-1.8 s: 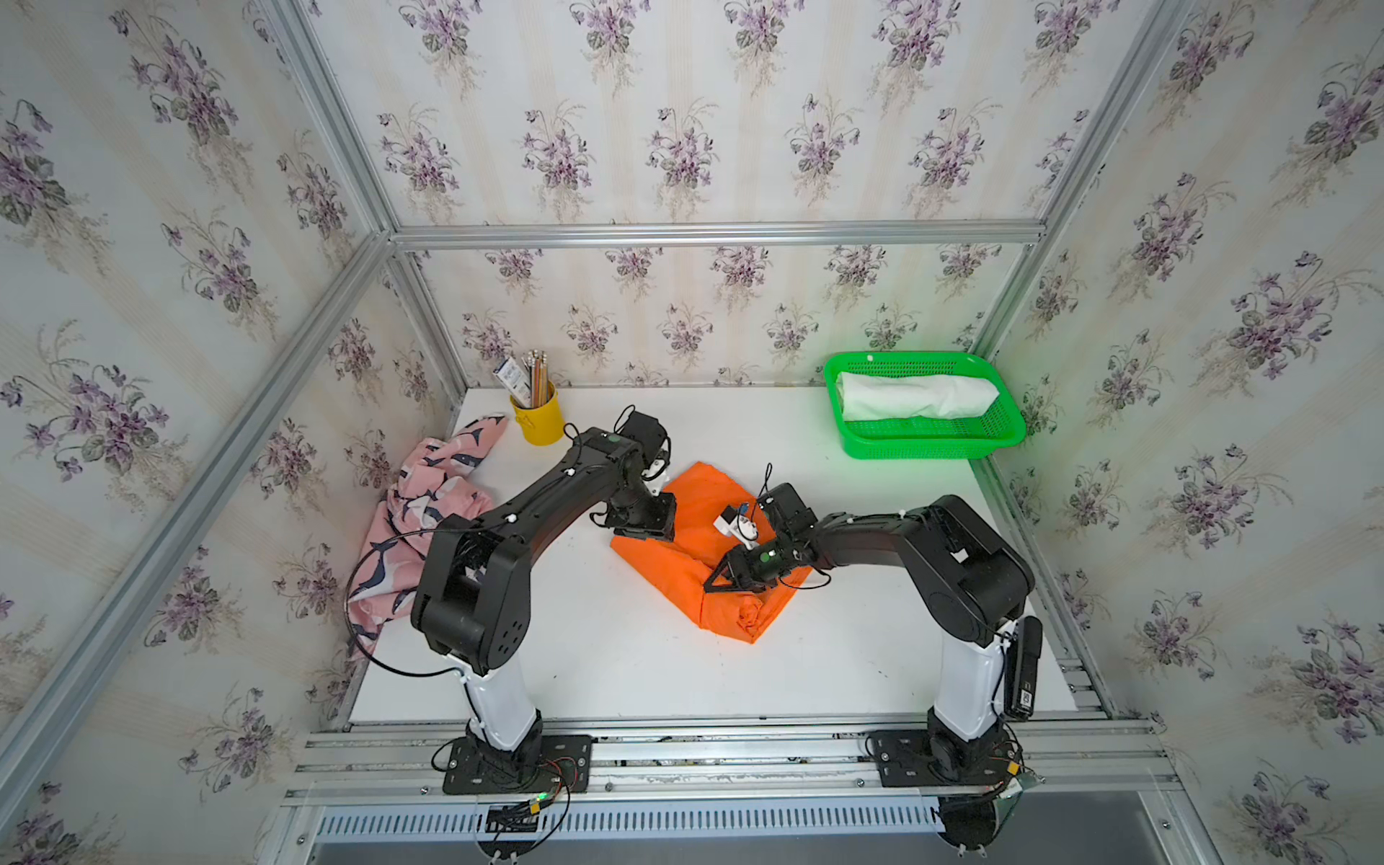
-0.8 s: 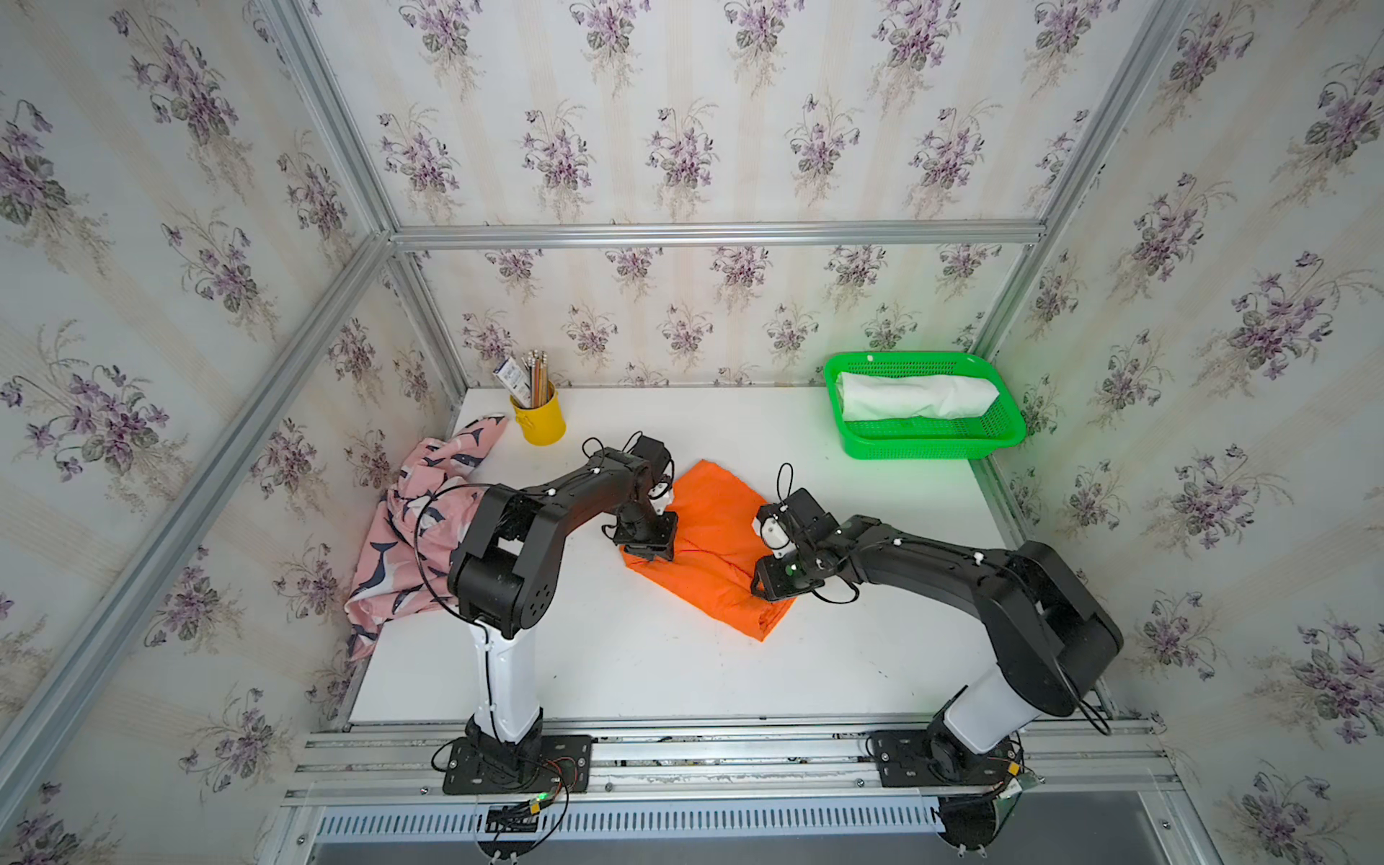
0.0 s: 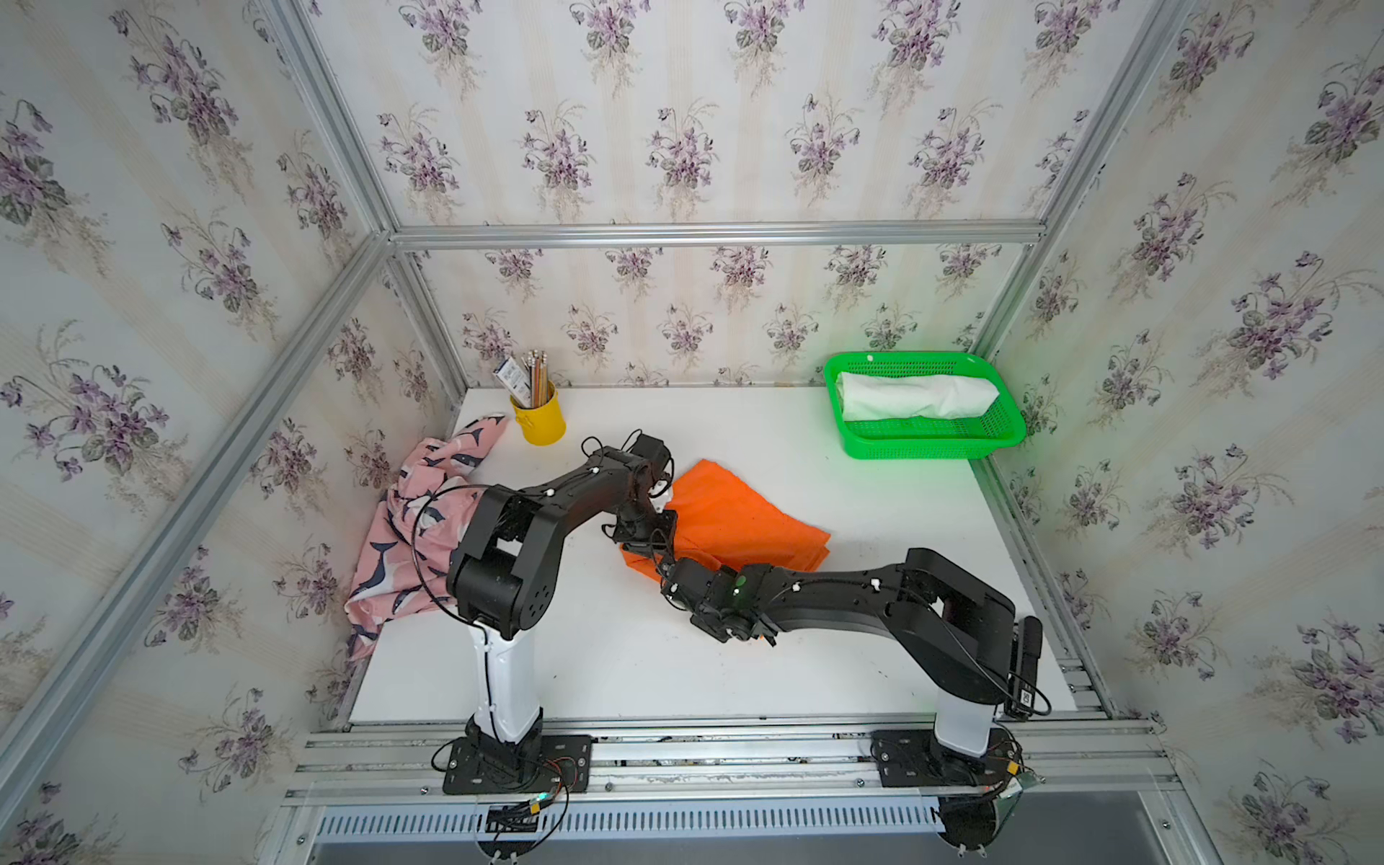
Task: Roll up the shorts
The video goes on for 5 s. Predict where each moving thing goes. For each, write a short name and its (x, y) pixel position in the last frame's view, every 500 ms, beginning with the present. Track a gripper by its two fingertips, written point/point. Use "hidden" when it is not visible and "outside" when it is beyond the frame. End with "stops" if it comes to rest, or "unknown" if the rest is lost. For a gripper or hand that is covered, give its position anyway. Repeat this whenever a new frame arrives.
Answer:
orange shorts: (722, 547) (672, 595) (703, 569) (709, 569) (716, 575) (714, 580) (712, 584) (707, 586) (706, 593) (705, 600) (699, 609)
robot's left gripper: (651, 554)/(671, 555) (618, 517)/(646, 519) (637, 529)/(664, 532) (659, 549)/(682, 552) (666, 550)/(688, 554) (650, 546)/(671, 551) (649, 548)/(671, 553) (667, 524)/(688, 527) (680, 544)/(699, 543) (664, 539)/(684, 538) (647, 516)/(670, 520)
robot's right gripper: (712, 602)/(720, 589) (679, 636)/(683, 631) (703, 599)/(709, 600) (714, 591)/(726, 592) (748, 605)/(757, 604) (760, 598)/(782, 594) (704, 614)/(732, 577) (725, 613)/(728, 609) (724, 616)/(727, 612) (713, 625)/(716, 622) (704, 627)/(706, 627)

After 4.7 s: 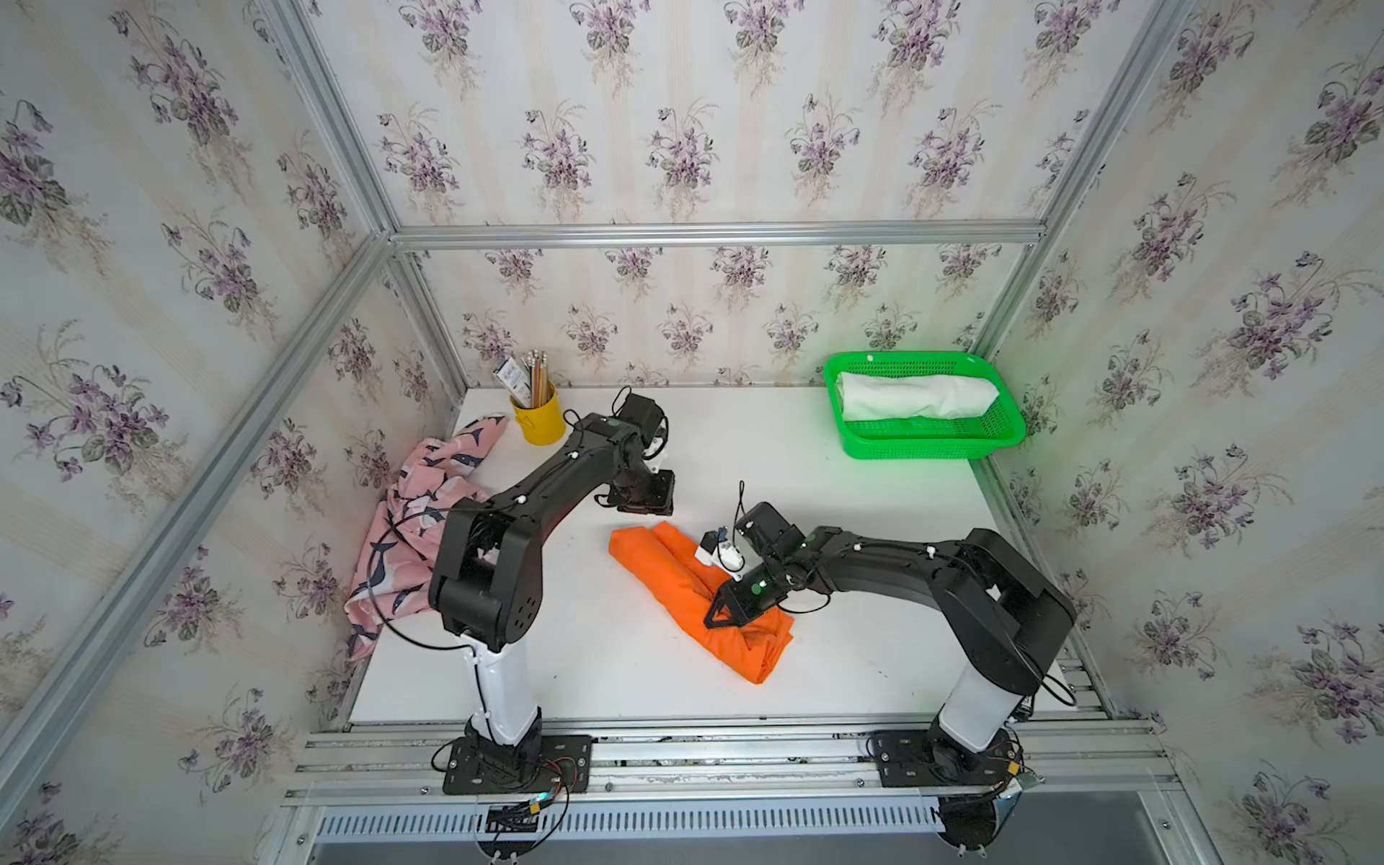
orange shorts: (703, 599) (696, 616) (702, 608) (705, 605) (707, 603) (712, 592) (760, 505) (862, 408) (923, 402) (928, 416) (928, 416)
robot's left gripper: (649, 511)/(671, 512) (645, 541)/(668, 545) (652, 566)/(674, 570) (660, 557)/(681, 562) (664, 551)/(685, 556) (665, 551)/(686, 556) (618, 471)/(644, 474) (619, 493)/(646, 493) (626, 513)/(652, 512) (624, 506)/(653, 505) (490, 519)/(531, 504)
robot's right gripper: (706, 626)/(709, 624) (716, 626)/(719, 627) (729, 593)/(748, 590) (772, 617)/(776, 616) (693, 615)/(721, 581) (705, 618)/(719, 586) (740, 530)/(747, 526) (879, 375)/(883, 382) (924, 400)/(924, 409) (938, 377)/(936, 421) (916, 365)/(924, 414)

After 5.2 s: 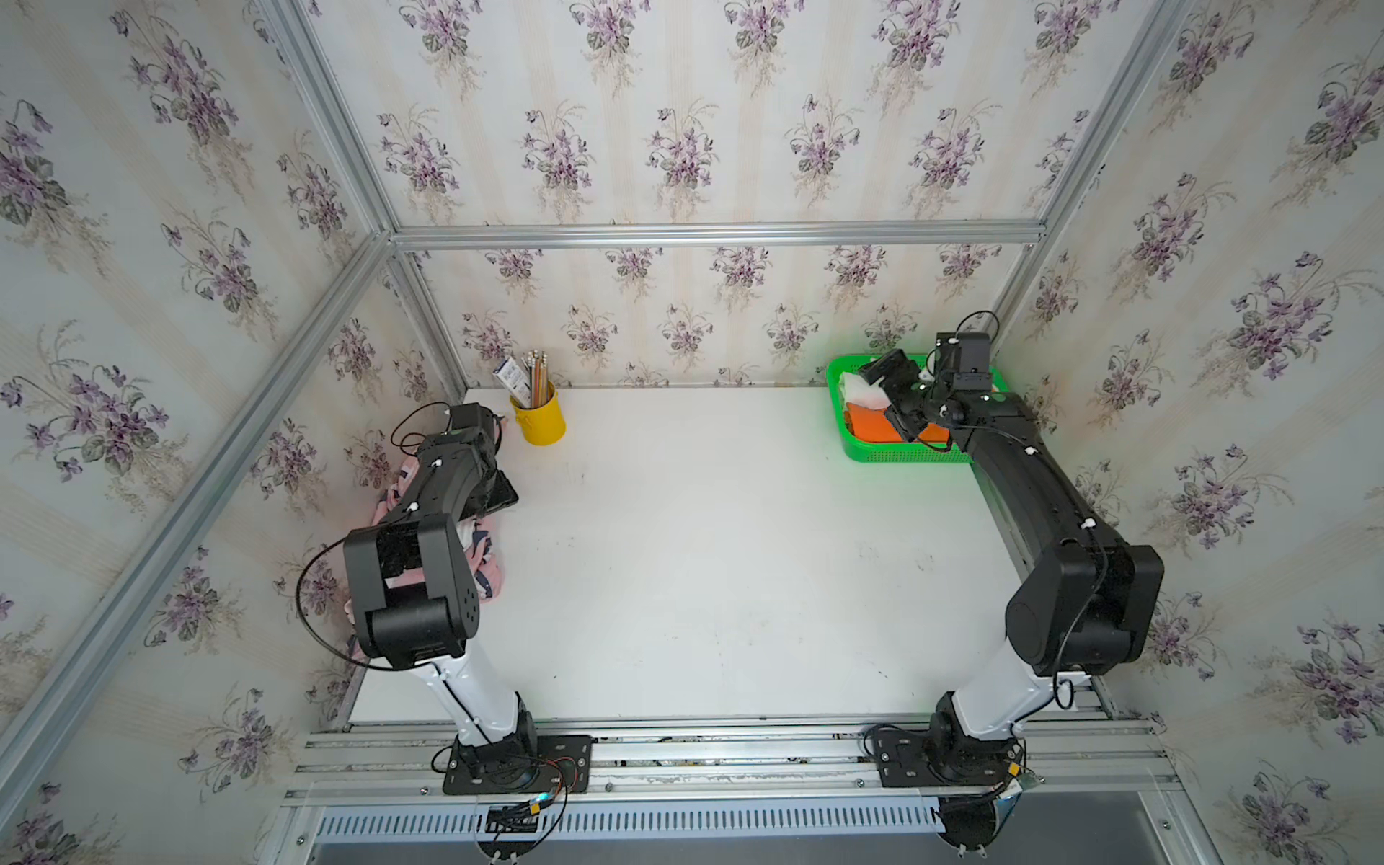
pink shark-print shorts: (428, 534) (510, 545) (592, 556) (662, 560) (687, 540) (697, 532) (699, 529) (703, 502) (714, 458) (719, 522) (723, 538)
robot's left gripper: (450, 525)/(495, 506) (519, 513)/(521, 512) (710, 524)/(733, 530) (597, 547)/(640, 547) (562, 586)/(601, 574) (586, 642)/(626, 634) (615, 645)/(617, 645) (597, 549)/(598, 549) (495, 382)/(497, 382) (556, 400)/(583, 394) (643, 510)/(675, 512)
robot's right gripper: (862, 370)/(886, 410) (814, 439)/(831, 447) (792, 468)/(840, 472) (754, 519)/(785, 518) (768, 487)/(769, 487) (786, 471)/(806, 472) (790, 567)/(814, 568) (803, 499)/(804, 499) (877, 331)/(878, 331) (781, 389)/(799, 390) (794, 493)/(811, 492)

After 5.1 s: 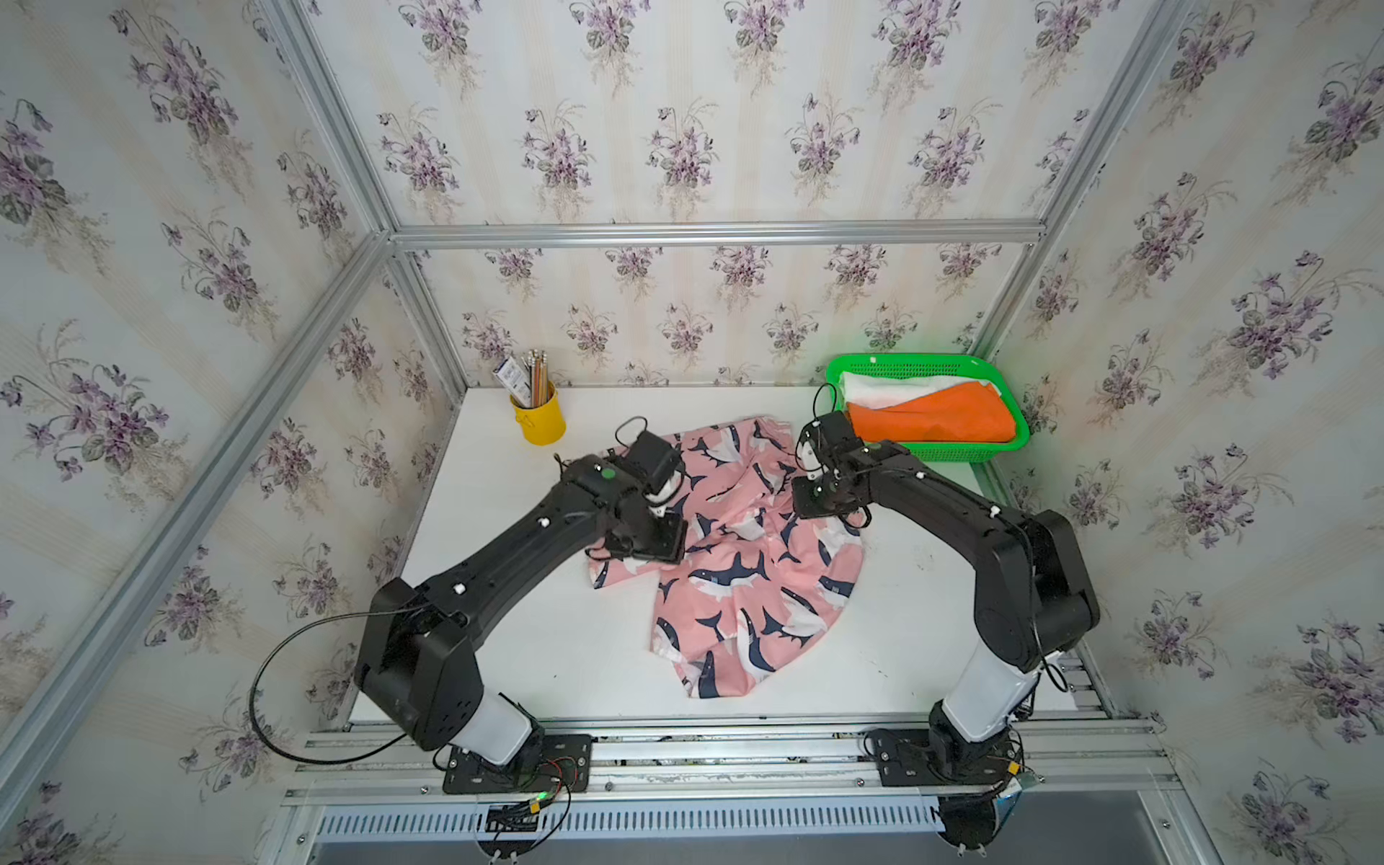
pink shark-print shorts: (724, 541) (722, 540) (717, 538) (705, 536) (685, 521) (677, 515) (677, 515) (679, 517) (681, 514) (681, 497) (681, 480)
robot's left gripper: (647, 551)/(682, 556) (637, 651)/(680, 657) (664, 574)/(667, 574) (602, 518)/(608, 517) (569, 476)/(575, 475) (564, 466)/(573, 464) (554, 511)/(588, 498) (543, 630)/(572, 606) (550, 610)/(572, 591) (554, 623)/(571, 607) (553, 563)/(554, 562)
robot's right gripper: (795, 508)/(812, 506) (790, 527)/(807, 526) (802, 565)/(818, 564) (800, 556)/(817, 556) (810, 535)/(834, 536) (795, 540)/(812, 543) (805, 538)/(806, 538) (808, 540)/(809, 540) (812, 544)/(813, 544) (813, 546)/(814, 547) (818, 513)/(820, 513)

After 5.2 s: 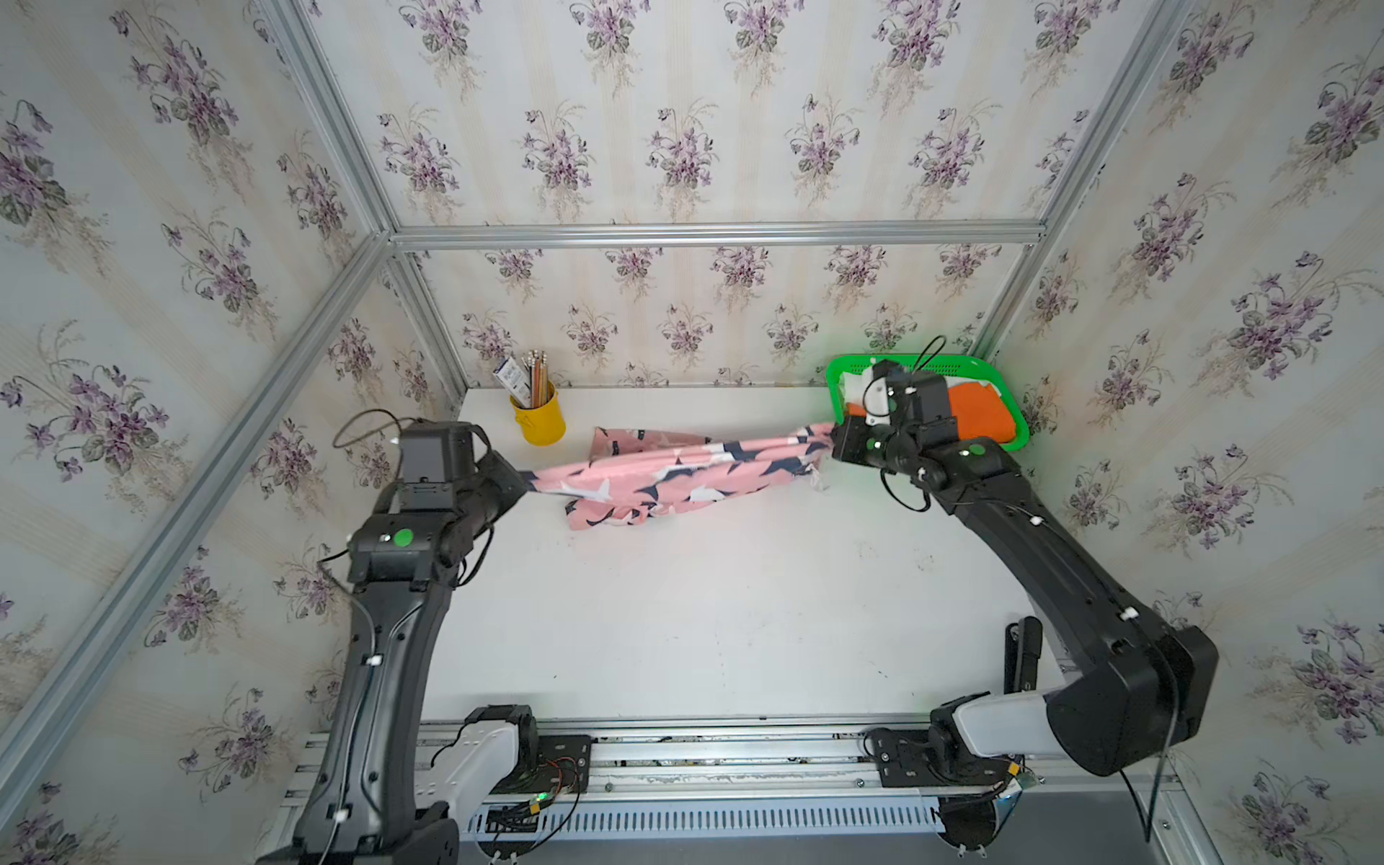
pink shark-print shorts: (681, 474) (689, 415) (663, 388) (640, 420) (677, 556) (701, 532) (706, 522) (712, 512) (714, 512) (711, 528) (711, 541)
robot's left gripper: (502, 480)/(504, 479) (399, 351)/(402, 349) (418, 231)/(420, 230) (443, 446)/(445, 445) (510, 549)/(512, 548) (565, 460)/(566, 459) (592, 404)/(597, 402) (580, 427)/(605, 418) (645, 543)/(668, 541) (627, 522)/(646, 518) (637, 441)/(658, 437)
robot's right gripper: (835, 433)/(837, 433) (894, 319)/(895, 319) (855, 260)/(856, 260) (837, 405)/(838, 405) (821, 508)/(822, 509) (823, 468)/(824, 468) (838, 449)/(844, 451) (823, 452)/(842, 457) (787, 479)/(798, 480) (797, 553)/(807, 553) (723, 554)/(739, 552)

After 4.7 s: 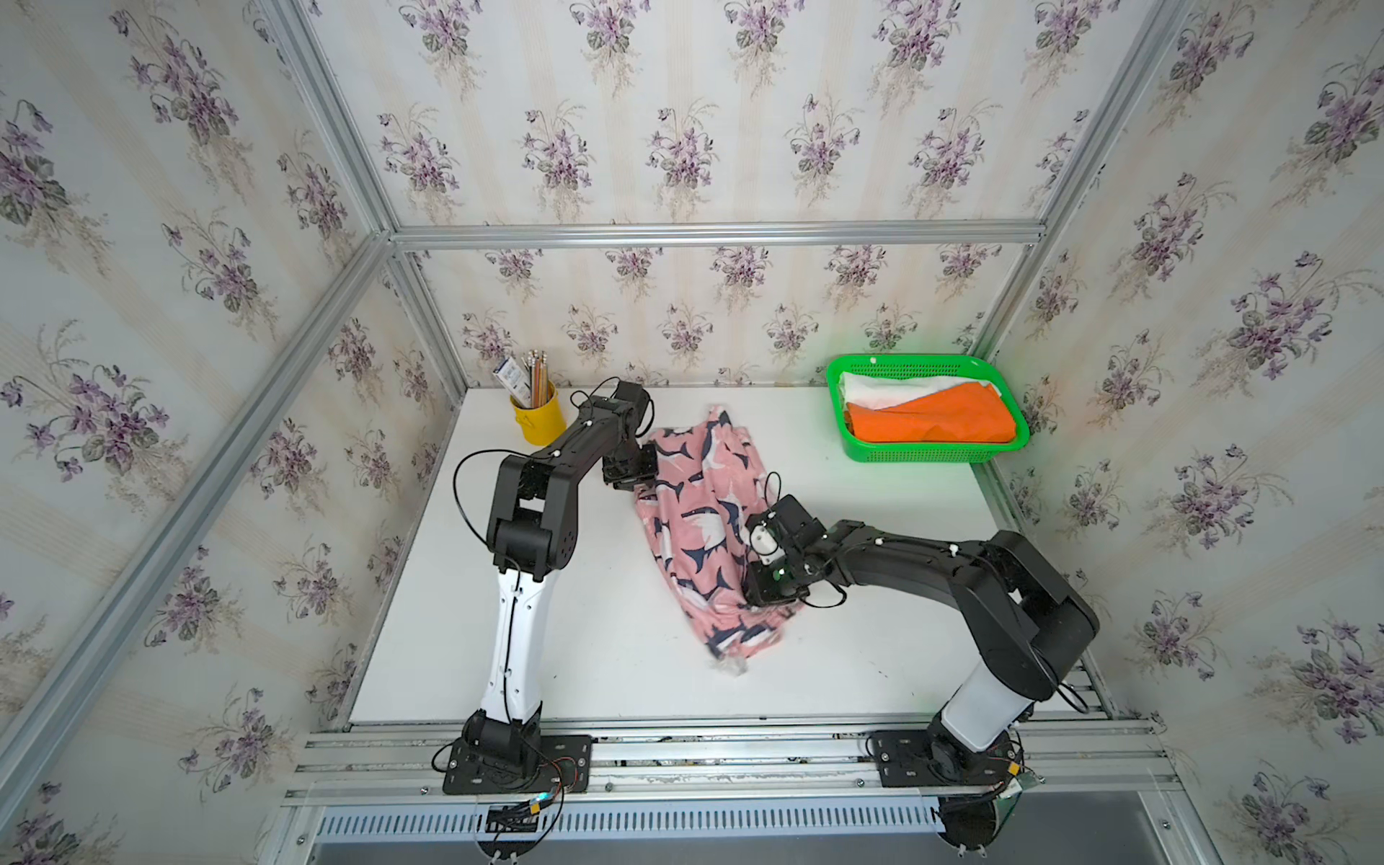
robot's left gripper: (634, 488)/(651, 484) (653, 460)/(675, 459) (680, 605)/(704, 609) (631, 603)/(654, 603) (615, 507)/(639, 503) (597, 585)/(621, 580) (609, 582)/(629, 578) (607, 572)/(609, 571) stops
robot's right gripper: (743, 596)/(752, 595) (752, 545)/(770, 544) (750, 473)/(763, 474) (761, 504)/(770, 504) (768, 560)/(777, 562) (793, 527)/(803, 528) (807, 528)/(816, 529) (834, 540)/(849, 543) (850, 561)/(874, 570) (844, 551)/(858, 558) (856, 558)/(863, 562)

